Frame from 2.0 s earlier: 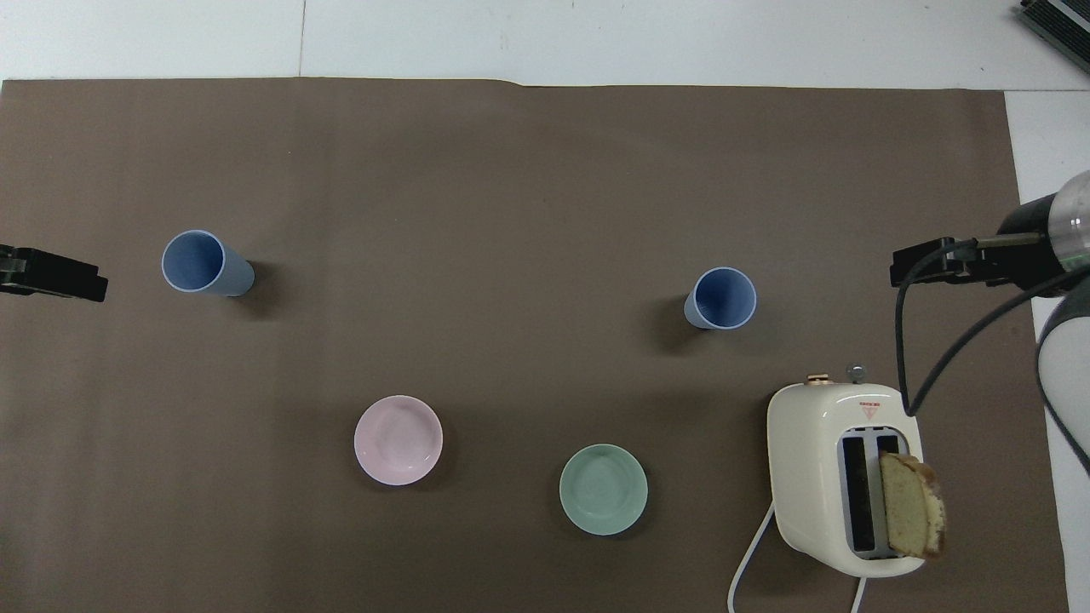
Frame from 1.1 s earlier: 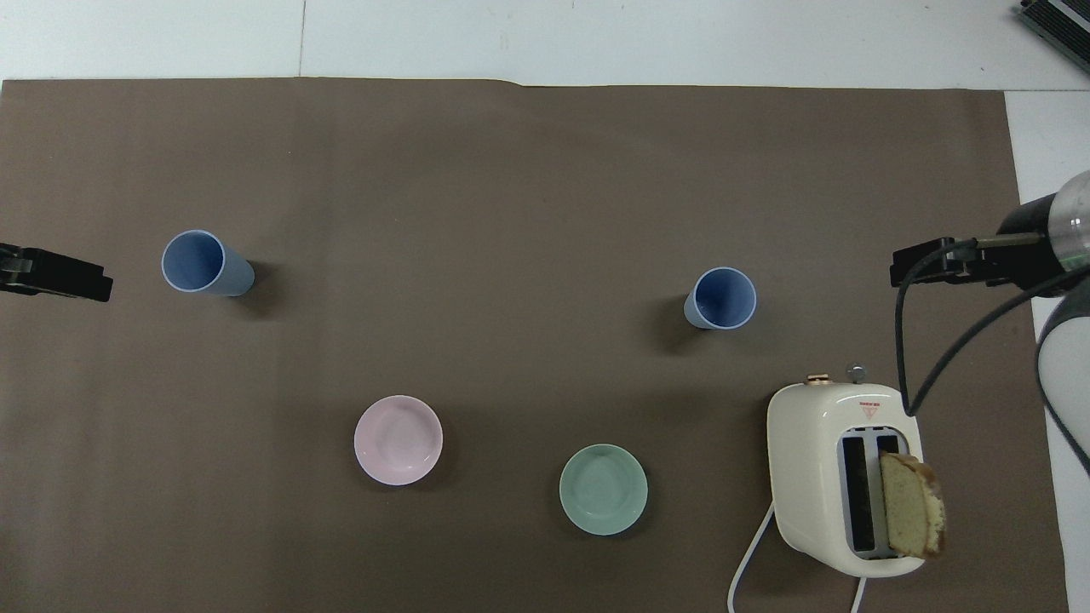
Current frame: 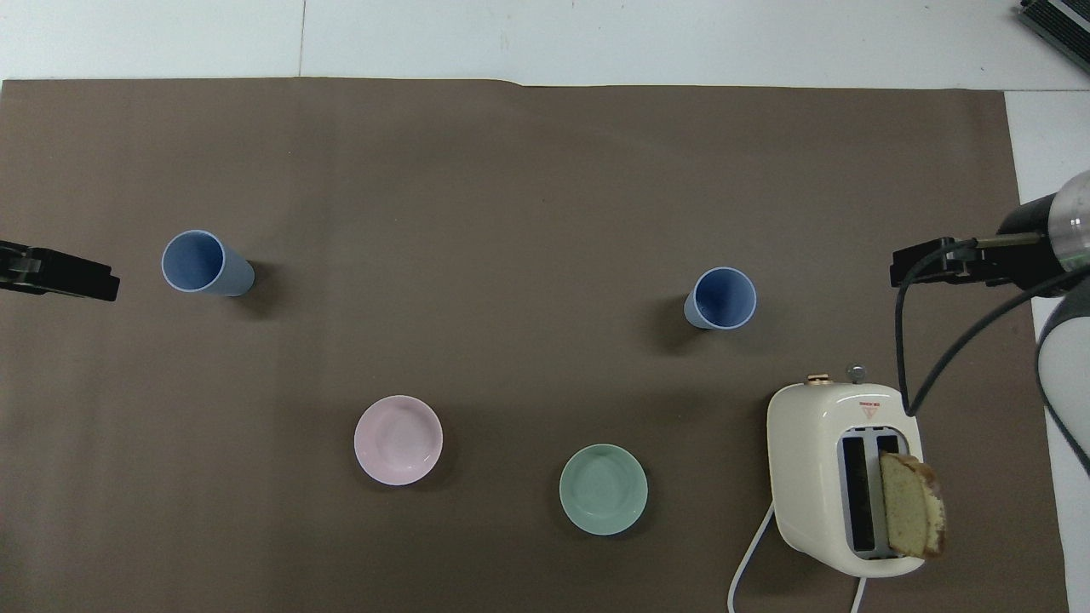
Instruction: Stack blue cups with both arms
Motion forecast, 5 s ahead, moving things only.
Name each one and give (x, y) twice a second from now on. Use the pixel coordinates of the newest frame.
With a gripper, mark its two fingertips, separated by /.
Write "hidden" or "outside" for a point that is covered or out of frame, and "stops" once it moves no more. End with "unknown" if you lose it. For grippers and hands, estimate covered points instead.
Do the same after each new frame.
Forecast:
robot's left gripper: (104, 287)/(6, 275) (102, 282)/(4, 271) (102, 282)/(4, 270) (100, 277)/(1, 266) (95, 273)/outside (98, 267)/(5, 258) (122, 270)/(41, 265) (158, 263)/(87, 261) (178, 260)/(112, 259) (194, 260)/(131, 261) (188, 262)/(148, 262)

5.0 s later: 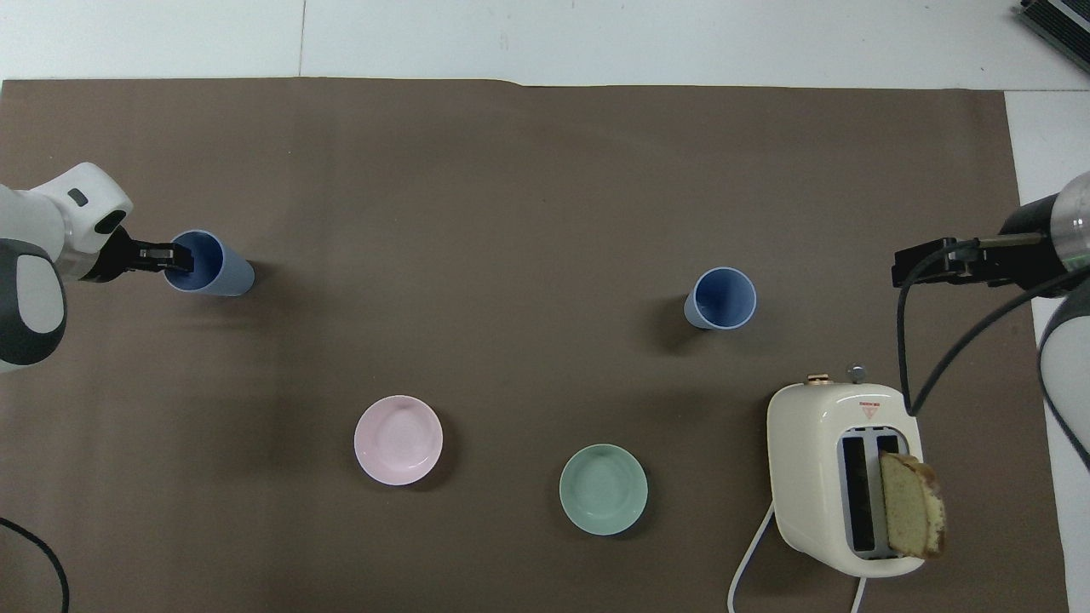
blue cup: (206, 264) (205, 262) (231, 250) (348, 265) (447, 288) (480, 305) stops
robot's left gripper: (186, 262)/(151, 262) (175, 260)/(171, 260) (203, 247)/(199, 247) (321, 257)/(318, 256) (440, 285)/(437, 284) (465, 302)/(449, 300) (472, 291)/(409, 288) (365, 261)/(294, 258) (222, 233)/(138, 227) (106, 232)/(9, 225) (95, 246)/outside
robot's right gripper: (989, 275)/(899, 276) (989, 275)/(899, 276) (989, 275)/(899, 276) (989, 275)/(899, 276) (989, 275)/(899, 276) (990, 274)/(899, 276) (967, 270)/(881, 272) (879, 272)/(807, 275) (792, 276)/(730, 282) (787, 291)/(727, 296) (765, 292)/(741, 294)

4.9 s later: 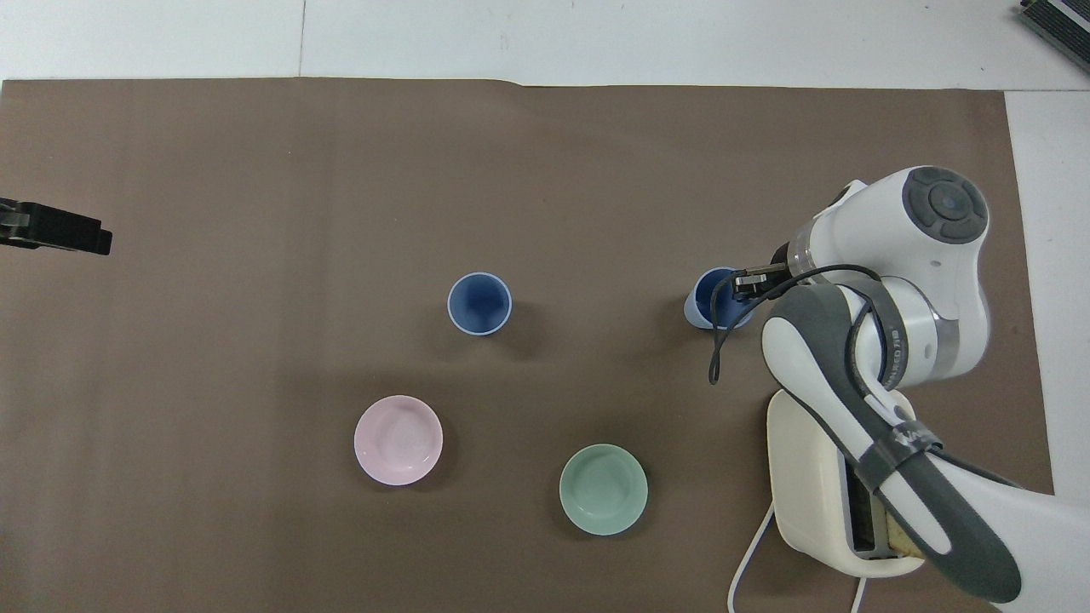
blue cup: (720, 300) (723, 280) (678, 233) (559, 219) (484, 244) (467, 275) (469, 292) (476, 300) stops
robot's left gripper: (97, 240)/(1, 230) (96, 263)/(1, 255) stops
robot's right gripper: (770, 293)/(737, 296) (753, 278)/(750, 279) (709, 234)/(705, 234) (593, 215)/(589, 214) (514, 260)/(510, 259) (503, 281)/(499, 281) (504, 300)/(500, 299) (508, 306)/(501, 304) (542, 297)/(482, 283) (661, 259)/(579, 238) (886, 241)/(790, 237)

